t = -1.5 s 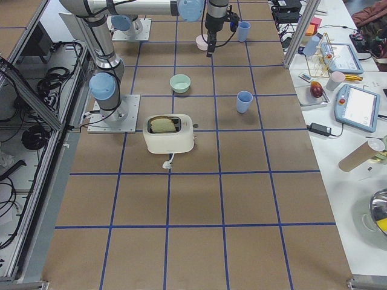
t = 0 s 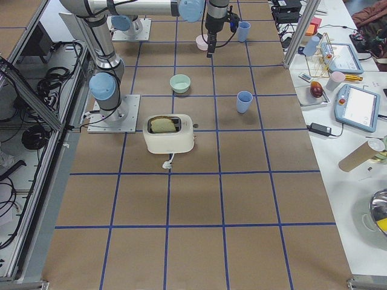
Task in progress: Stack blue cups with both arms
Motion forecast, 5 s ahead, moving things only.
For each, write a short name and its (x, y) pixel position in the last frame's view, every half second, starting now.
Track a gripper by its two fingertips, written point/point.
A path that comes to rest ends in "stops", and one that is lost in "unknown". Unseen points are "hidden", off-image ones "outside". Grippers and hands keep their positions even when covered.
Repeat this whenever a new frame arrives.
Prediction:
blue cup: (243, 31) (243, 31) (243, 31) (243, 31) (243, 31) (243, 31) hidden hidden hidden hidden (234, 48)
left gripper: (209, 57)/(209, 51) (209, 58)/(209, 52) (209, 58)/(209, 52) (209, 59)/(209, 53) (212, 60)/(212, 54) (215, 62)/(216, 56) (219, 67)/(220, 61) (223, 72)/(224, 66) (233, 85)/(233, 78) (243, 98)/(241, 91) (252, 110)/(249, 103)
right gripper: outside outside outside outside outside (243, 16)/(242, 11) (245, 23)/(244, 19) (247, 30)/(245, 26) (244, 35)/(243, 31) (242, 39)/(240, 36) (239, 44)/(238, 41)

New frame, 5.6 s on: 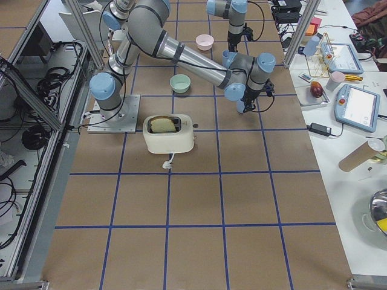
blue cup: (243, 102) (238, 100) (236, 78) (234, 62) (232, 57) (229, 51) (228, 47) (229, 48) (230, 48) (230, 51) (230, 54)
left gripper: (246, 112)/(245, 106) (242, 107)/(242, 103) (239, 84)/(239, 80) (236, 68)/(237, 64) (233, 61)/(234, 58) (230, 55)/(230, 51) (229, 51)/(229, 48) (230, 51)/(230, 48) (230, 51)/(230, 48) (232, 52)/(232, 47) (234, 52)/(233, 47)
right gripper: (233, 54)/(231, 50) (235, 46)/(232, 38) (223, 20)/(221, 15) (216, 6)/(215, 2) outside outside outside outside outside outside outside

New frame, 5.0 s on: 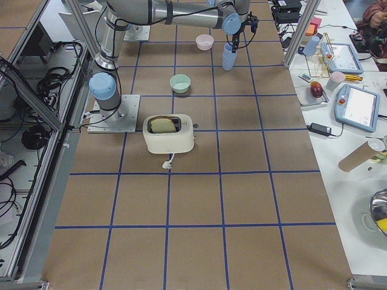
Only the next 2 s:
left gripper: (234, 53)/(233, 47) (225, 53)/(225, 47) (217, 53)/(217, 47) (213, 53)/(213, 47) (209, 54)/(209, 48)

